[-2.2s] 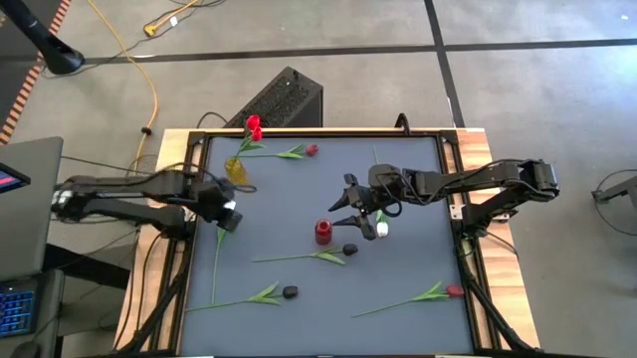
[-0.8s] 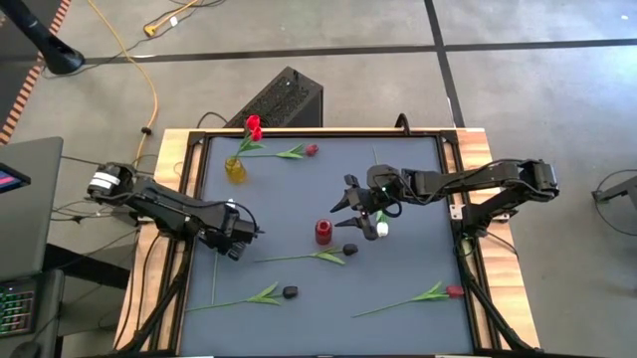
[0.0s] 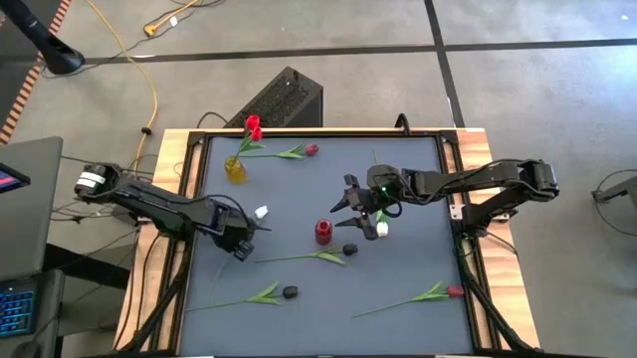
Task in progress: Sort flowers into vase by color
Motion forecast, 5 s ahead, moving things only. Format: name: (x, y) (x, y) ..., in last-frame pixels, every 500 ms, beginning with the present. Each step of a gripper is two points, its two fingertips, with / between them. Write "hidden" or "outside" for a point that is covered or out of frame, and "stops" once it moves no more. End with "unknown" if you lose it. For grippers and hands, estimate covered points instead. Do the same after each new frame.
white tulip: (236, 247) (266, 230) (259, 207) (242, 184) (225, 163) (208, 141) (208, 135) (212, 134) (216, 132) stops
robot's left gripper: (233, 248)/(234, 248) (267, 237)/(267, 237) (267, 212)/(267, 212) (237, 166)/(237, 166) (216, 142)/(216, 142) (206, 136)/(206, 136) (205, 132)/(205, 132) (209, 131)/(209, 131) (216, 131)/(216, 131) (223, 133)/(223, 133) (222, 136)/(223, 136)

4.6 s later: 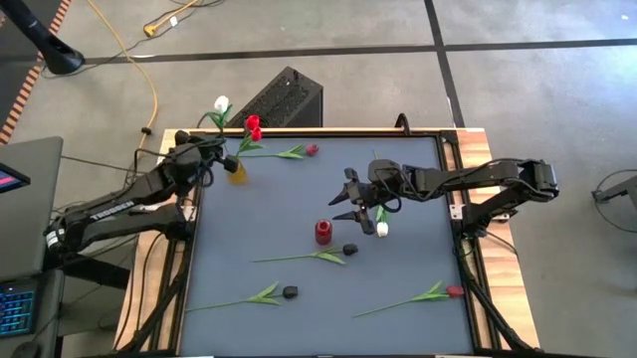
robot's left gripper: (224, 134)/(224, 134) (221, 136)/(221, 137) (223, 144)/(230, 147) (230, 153)/(238, 159) (236, 173)/(242, 180) (244, 191)/(248, 199) (252, 202)/(256, 212) (254, 204)/(258, 213) (254, 203)/(258, 213) (256, 203)/(260, 213) (269, 202)/(271, 212)
robot's right gripper: (333, 219)/(330, 206) (333, 219)/(330, 206) (333, 219)/(330, 206) (333, 219)/(330, 206) (347, 219)/(344, 207) (375, 207)/(370, 195) (391, 197)/(380, 191) (389, 196)/(378, 193) (388, 194)/(383, 193) (384, 188)/(384, 187) (383, 187)/(383, 187)

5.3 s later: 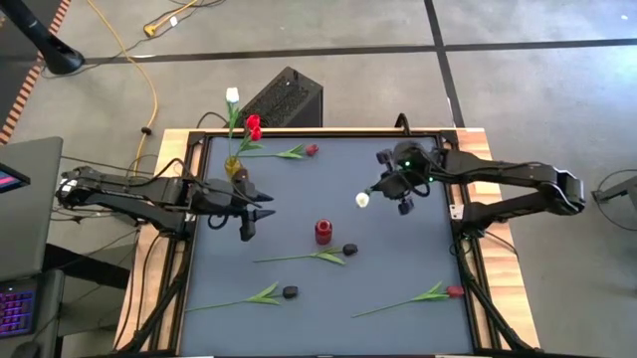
white tulip: (386, 182) (364, 188) (342, 194) (320, 200) (320, 200) (319, 197) (304, 184) (268, 159) (250, 144) (231, 128) (221, 120)
robot's left gripper: (273, 200)/(275, 211) (286, 194)/(287, 206) (311, 195)/(313, 208) (315, 195)/(317, 208) (315, 198)/(316, 206) (316, 201)/(316, 201) (306, 190)/(306, 190) (263, 158)/(263, 158) (227, 140)/(227, 140) (225, 129)/(225, 129) (227, 134)/(227, 134)
robot's right gripper: (371, 190)/(371, 189) (345, 182)/(345, 181) (326, 199)/(326, 199) (318, 201)/(317, 200) (317, 200)/(317, 200) (317, 201)/(317, 198) (323, 198)/(321, 188) (335, 207)/(333, 197) (341, 216)/(339, 206) stops

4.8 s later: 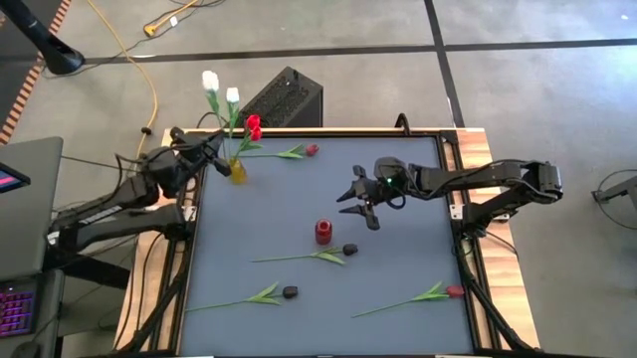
white tulip: (220, 119) (222, 121) (224, 122) (224, 124) (223, 126) (222, 128) (222, 131) stops
robot's left gripper: (225, 132)/(225, 132) (227, 131)/(227, 131) (226, 130)/(226, 130) (227, 135)/(227, 135) (225, 137)/(225, 137) (227, 141)/(227, 141) (230, 146)/(234, 148) (231, 159)/(237, 163) (242, 192)/(244, 198) (251, 224)/(249, 232) (267, 255)/(263, 266)
robot's right gripper: (340, 212)/(338, 202) (340, 212)/(338, 202) (340, 212)/(338, 202) (340, 212)/(338, 202) (340, 212)/(338, 202) (340, 212)/(338, 202) (340, 213)/(338, 202) (340, 213)/(338, 203) (340, 213)/(339, 203) (339, 217)/(338, 208) (340, 244)/(339, 235)

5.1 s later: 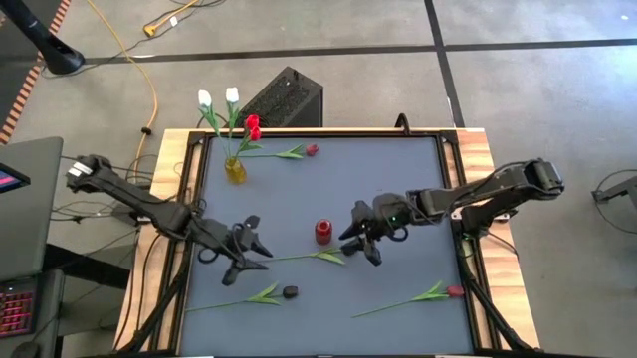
black tulip: (310, 256) (310, 256) (310, 256) (310, 256) (310, 256) (310, 256) (310, 256) (310, 256) (309, 259) (302, 260) (292, 265)
robot's left gripper: (272, 258)/(268, 269) (293, 261)/(291, 272) (307, 258)/(305, 268) (303, 260)/(302, 264) (305, 263)/(305, 263) (304, 253)/(303, 261) (300, 251)/(298, 260) (298, 256)/(298, 256) (300, 257)/(300, 257) (292, 257)/(292, 257) (284, 260)/(284, 260)
robot's right gripper: (341, 248)/(340, 239) (346, 262)/(346, 252) (347, 263)/(347, 254) (349, 268)/(349, 258) (351, 273)/(351, 263) (351, 273)/(351, 263) (351, 272)/(351, 263) (350, 271)/(351, 262) (350, 272)/(351, 262) (346, 269)/(345, 258) (342, 266)/(339, 253)

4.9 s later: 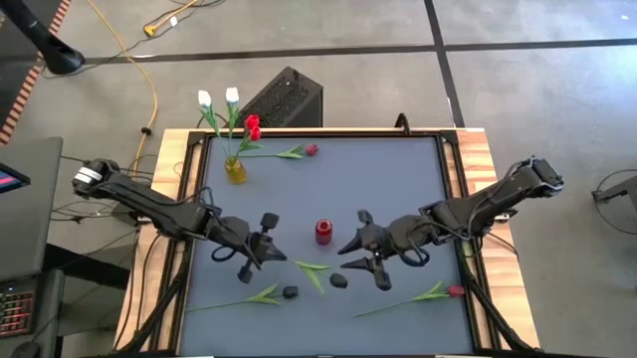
black tulip: (295, 264) (280, 271) (281, 257) (287, 242) (308, 231) (315, 222) (314, 212) (317, 209) (323, 209) (324, 205) (325, 203)
robot's left gripper: (286, 259)/(286, 259) (273, 266)/(273, 266) (274, 264)/(274, 264) (284, 242)/(284, 242) (304, 232)/(304, 232) (306, 225)/(306, 225) (307, 213)/(307, 213) (316, 212)/(316, 212) (317, 210)/(317, 212) (299, 201)/(300, 213) (286, 196)/(287, 208)
robot's right gripper: (341, 266)/(339, 254) (337, 249)/(335, 237) (334, 244)/(332, 231) (321, 239)/(319, 225) (316, 236)/(314, 222) (314, 230)/(313, 215) (312, 220)/(311, 206) (312, 214)/(311, 205) (312, 211)/(312, 210) (319, 204)/(319, 202) (323, 204)/(323, 202)

